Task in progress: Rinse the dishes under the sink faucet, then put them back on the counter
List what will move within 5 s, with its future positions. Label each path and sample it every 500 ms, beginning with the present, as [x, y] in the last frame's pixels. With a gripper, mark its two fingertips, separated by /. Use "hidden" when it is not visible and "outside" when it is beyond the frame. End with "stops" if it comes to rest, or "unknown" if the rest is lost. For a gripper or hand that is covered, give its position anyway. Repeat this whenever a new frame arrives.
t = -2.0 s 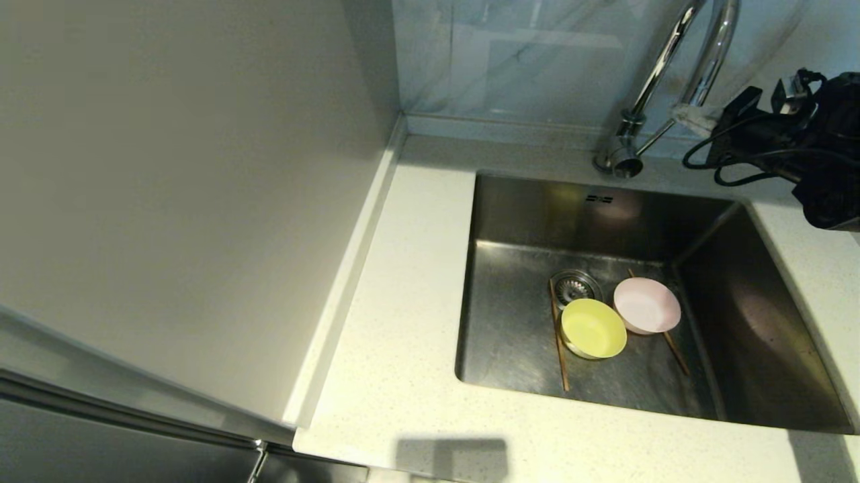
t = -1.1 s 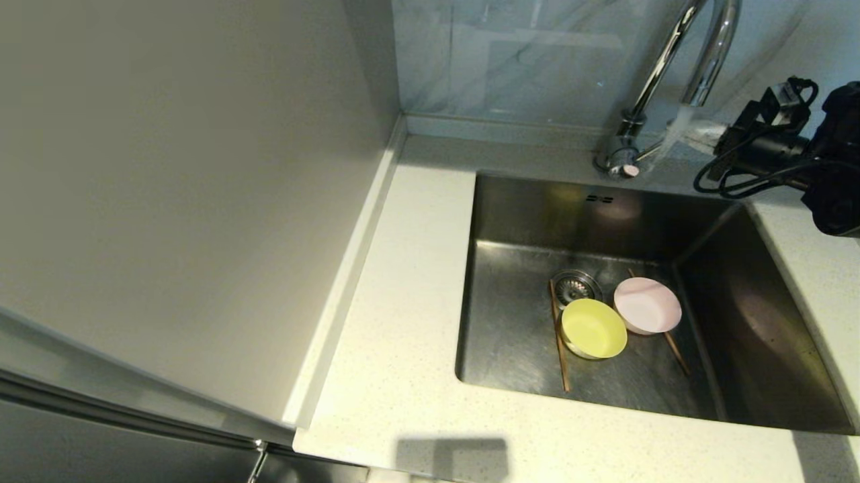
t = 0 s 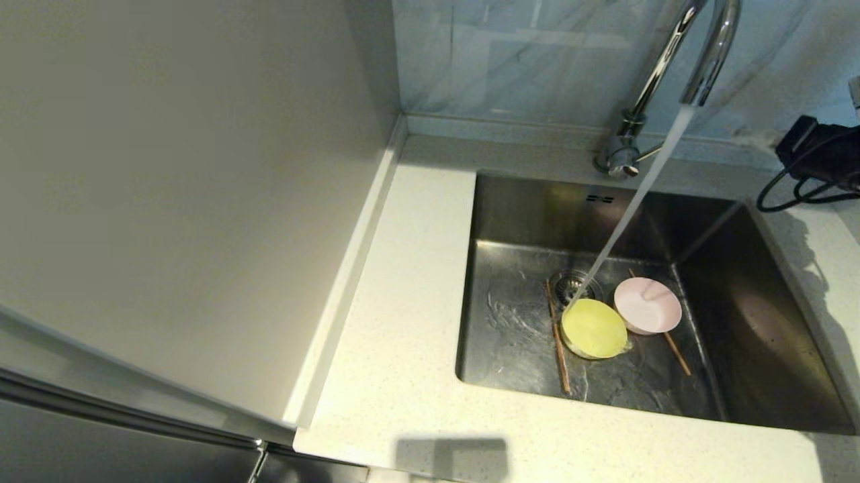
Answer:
robot's right gripper: [736, 136]/[736, 136] [827, 270]/[829, 270] outside outside outside outside outside outside outside stops

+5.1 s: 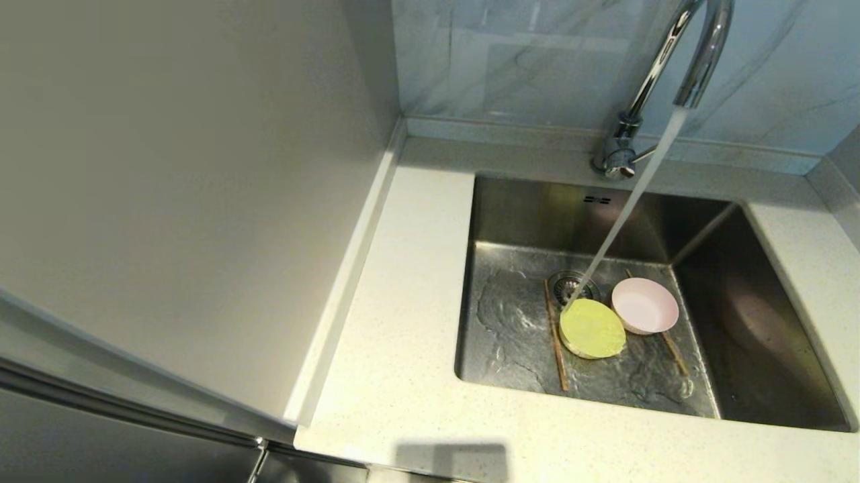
robot's right gripper: outside outside outside outside outside outside outside [829, 223]/[830, 224] [782, 193]/[783, 194] [739, 200]/[739, 202] [687, 177]/[687, 178]

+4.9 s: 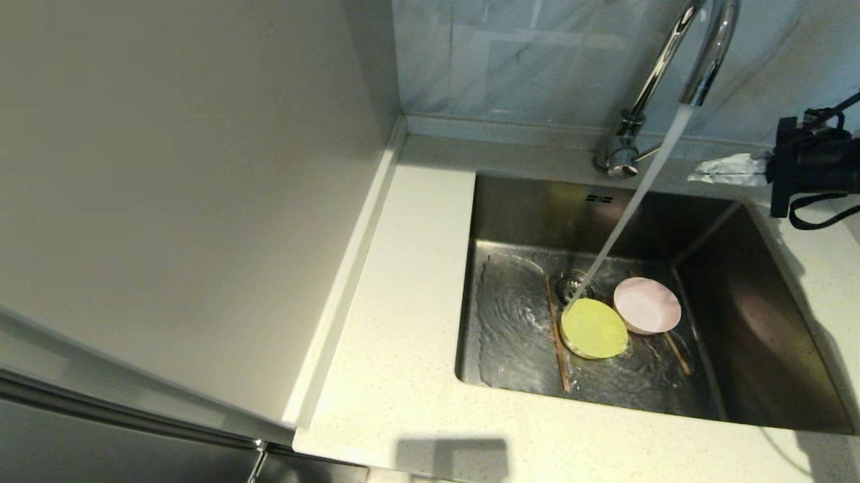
robot's right gripper: [692, 179]/[692, 180] [668, 162]/[669, 164] [659, 158]/[659, 159] [659, 139]/[659, 140] [656, 140]/[656, 141] [662, 133]/[662, 134] [676, 127]/[676, 129] [667, 134]/[667, 136] [646, 152]/[646, 153] [628, 152]/[628, 153] [622, 147]/[622, 148]

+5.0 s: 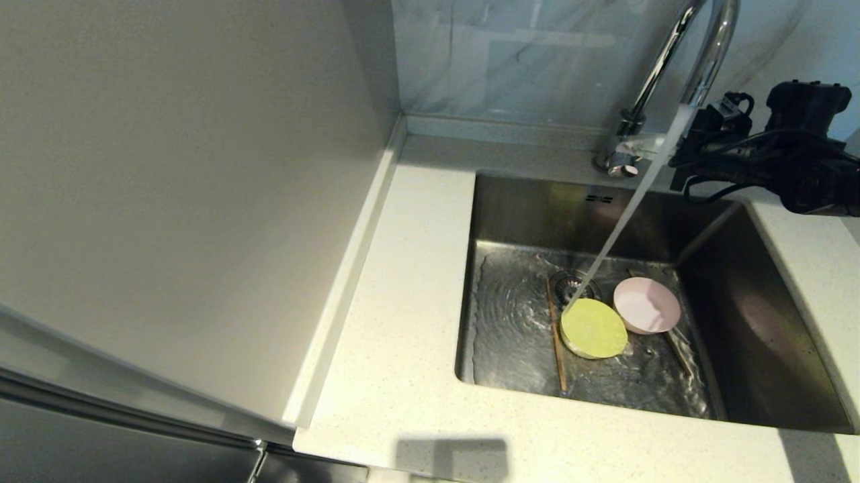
robot's right gripper: [622, 147]/[622, 148] [622, 142]/[622, 143] [623, 136]/[623, 137] [623, 128]/[623, 129] [619, 127]/[618, 128] [614, 125]/[614, 126] [649, 135]/[649, 136] [678, 140]/[678, 141] [671, 171]/[671, 172] [676, 151]/[677, 151] [677, 207]/[678, 208]

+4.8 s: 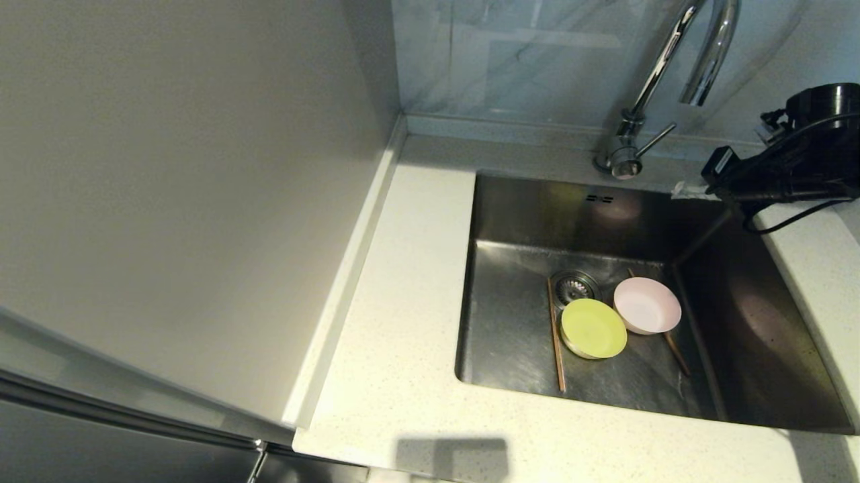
robot's right gripper: [676, 192]/[677, 193] [675, 173]/[676, 174] [673, 132]/[673, 133] [661, 131]/[662, 132] [654, 133]/[655, 134] [659, 129]/[659, 130] [663, 133]/[664, 134] [659, 136]/[660, 137] [657, 129]/[657, 129] [674, 126]/[674, 127] [712, 245]/[713, 246]

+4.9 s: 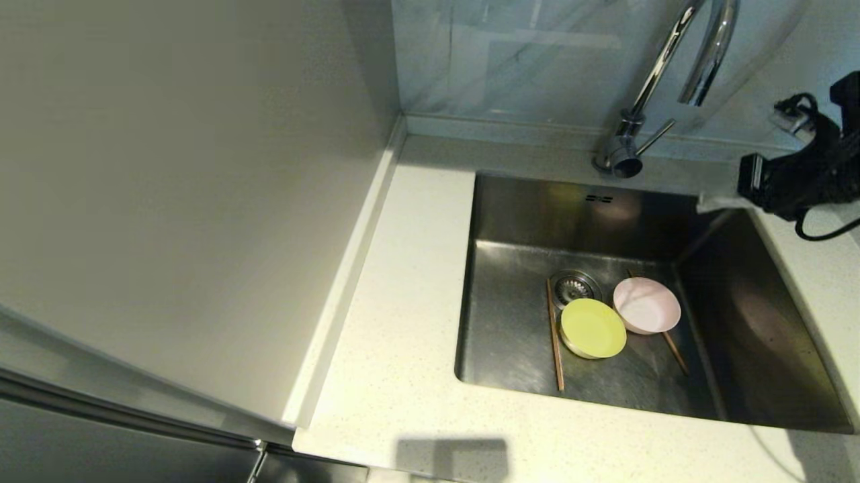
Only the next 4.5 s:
pink bowl: [646, 306] [646, 306] [646, 306] [646, 306] [646, 306] [647, 302] [648, 297] [649, 291] [667, 277] [730, 217]
robot's right gripper: [698, 206]/[699, 207] [725, 254]/[726, 254] [693, 283]/[710, 276] [658, 296]/[690, 279] [647, 297]/[685, 278] [643, 301]/[681, 281] [649, 303]/[675, 290] [669, 290]/[670, 290] [690, 270]/[691, 269] [761, 218]/[762, 218]

